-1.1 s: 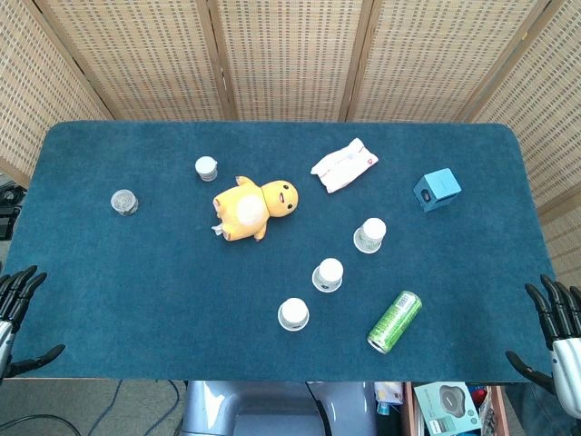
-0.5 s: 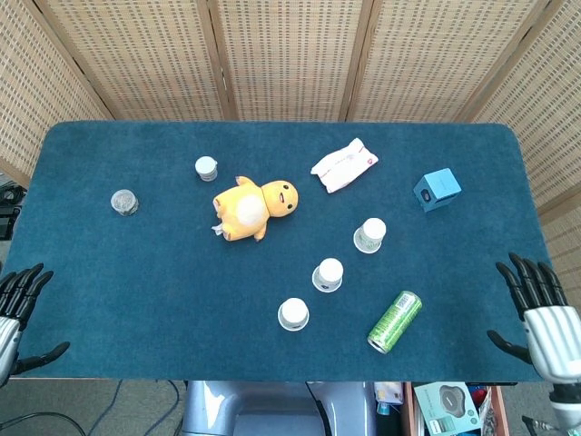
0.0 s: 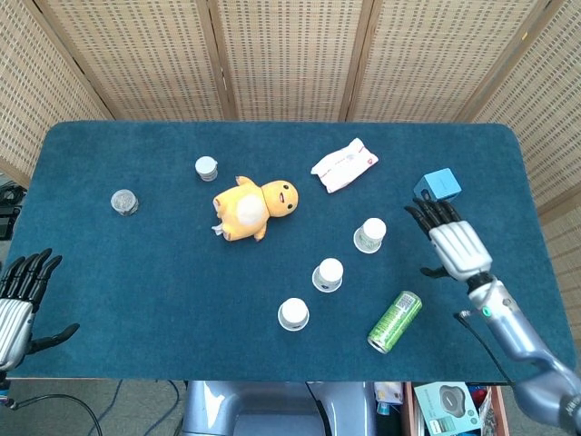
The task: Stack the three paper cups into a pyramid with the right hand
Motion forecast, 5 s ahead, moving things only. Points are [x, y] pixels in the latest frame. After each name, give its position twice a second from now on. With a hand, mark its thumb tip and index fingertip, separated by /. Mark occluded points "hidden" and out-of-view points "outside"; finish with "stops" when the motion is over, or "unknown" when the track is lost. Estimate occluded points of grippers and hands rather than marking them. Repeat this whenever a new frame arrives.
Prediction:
white paper cup: [369, 235] [369, 235] [369, 235] [368, 235] [366, 241] [366, 274] [356, 314] [340, 320] [331, 319] [325, 319] [323, 320]
left robot hand: [79, 325]/[61, 257] [80, 318]/[63, 250] [79, 316]/[61, 248] [78, 316]/[60, 247] [77, 318]/[60, 249] [74, 322]/[56, 252] [69, 324]/[48, 254] stops
right robot hand: [421, 270]/[406, 208] [397, 254]/[382, 199] [384, 249]/[374, 207] [377, 245]/[372, 215] [376, 252]/[371, 222] [380, 287]/[369, 255] [372, 325]/[352, 296] [356, 330]/[333, 300] [347, 328]/[323, 296] [341, 328]/[314, 296] [341, 325]/[309, 288]

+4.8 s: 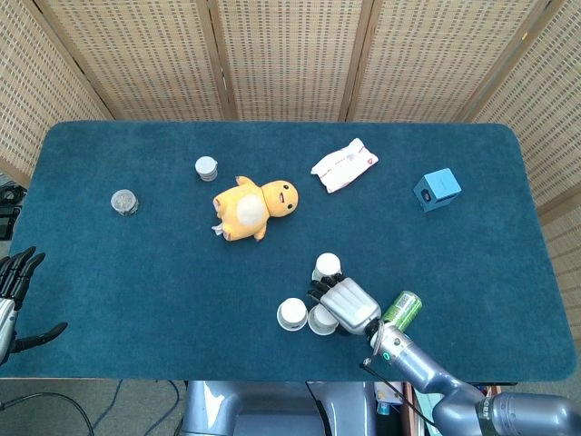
white paper cup: [327, 271] [327, 274] [327, 275] [327, 275] [327, 275] [324, 280] [309, 297] [301, 308] [306, 308] [312, 310] [310, 313]
right robot hand: [340, 329]/[308, 293] [343, 318]/[311, 279] [345, 305]/[315, 262] [349, 291]/[320, 246] [345, 290]/[322, 257] [339, 291]/[321, 263] [322, 309]/[303, 280] [313, 321]/[293, 291] [318, 321]/[298, 291] [325, 323]/[302, 292] [325, 327]/[290, 282]

